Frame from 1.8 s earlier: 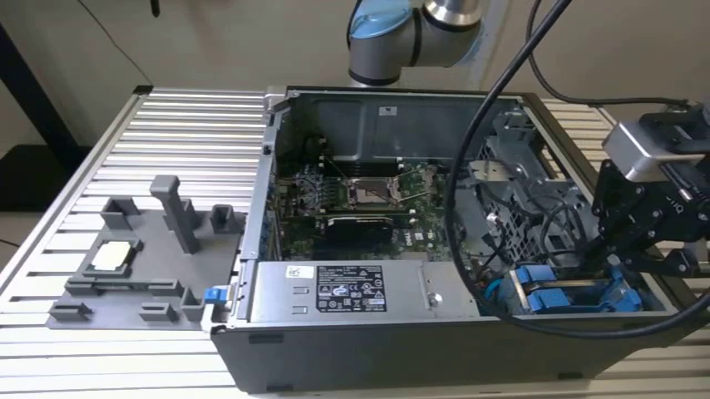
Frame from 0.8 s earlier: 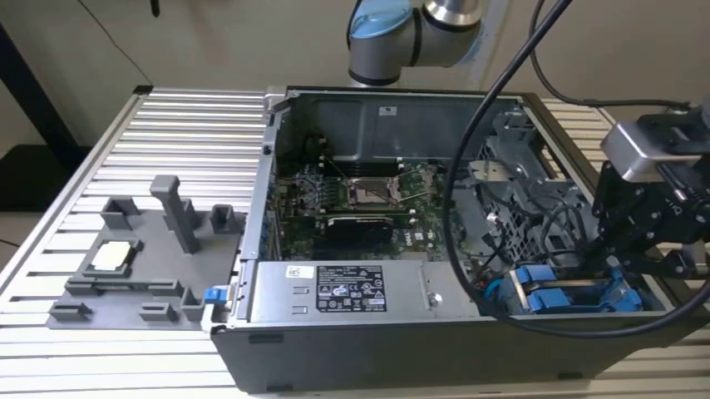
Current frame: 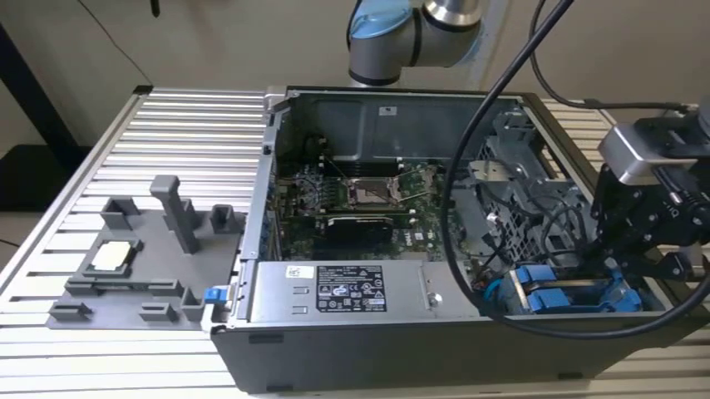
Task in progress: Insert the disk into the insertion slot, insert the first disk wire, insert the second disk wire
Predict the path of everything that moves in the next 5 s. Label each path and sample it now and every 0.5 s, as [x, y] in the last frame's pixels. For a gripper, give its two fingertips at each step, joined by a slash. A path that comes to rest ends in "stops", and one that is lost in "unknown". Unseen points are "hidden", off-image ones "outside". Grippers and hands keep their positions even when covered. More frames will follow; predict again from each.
gripper: [590, 258]/[594, 266] [589, 259]/[594, 267] [589, 262]/[594, 269] [590, 263]/[594, 270] [589, 261]/[595, 273] [591, 257]/[599, 271] [596, 251]/[605, 266] [602, 244]/[611, 259] [609, 237]/[618, 252] [616, 229]/[626, 244] [620, 225]/[630, 240]

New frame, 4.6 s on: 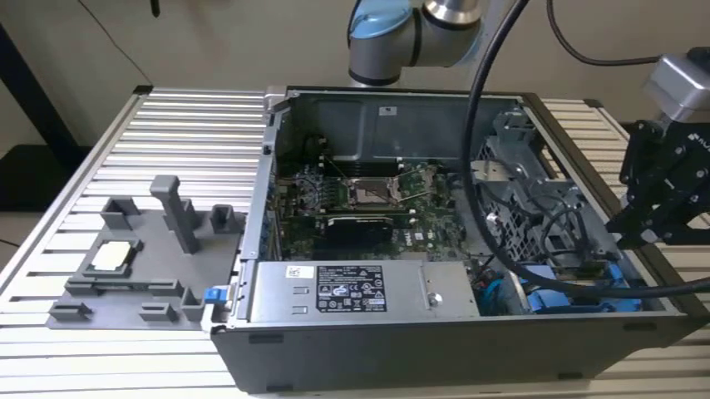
gripper: [617, 228]/[627, 243] [620, 225]/[630, 240] [617, 221]/[627, 236] [610, 212]/[620, 226] [604, 204]/[613, 217] [601, 200]/[610, 213] [601, 200]/[610, 213] [598, 200]/[607, 213] [592, 200]/[600, 213] [583, 200]/[591, 213] [572, 200]/[580, 213]

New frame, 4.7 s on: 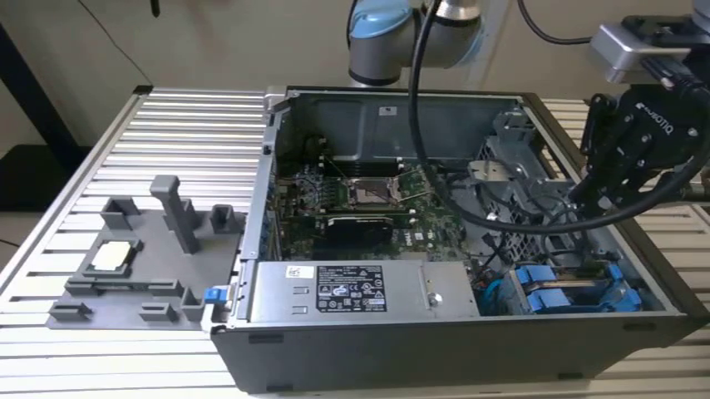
gripper: [579, 200]/[587, 213] [568, 200]/[576, 213] [557, 199]/[564, 213] [547, 199]/[554, 213] [545, 199]/[552, 213] [543, 200]/[551, 213] [543, 201]/[551, 214] [541, 201]/[549, 214] [535, 202]/[543, 214] stops

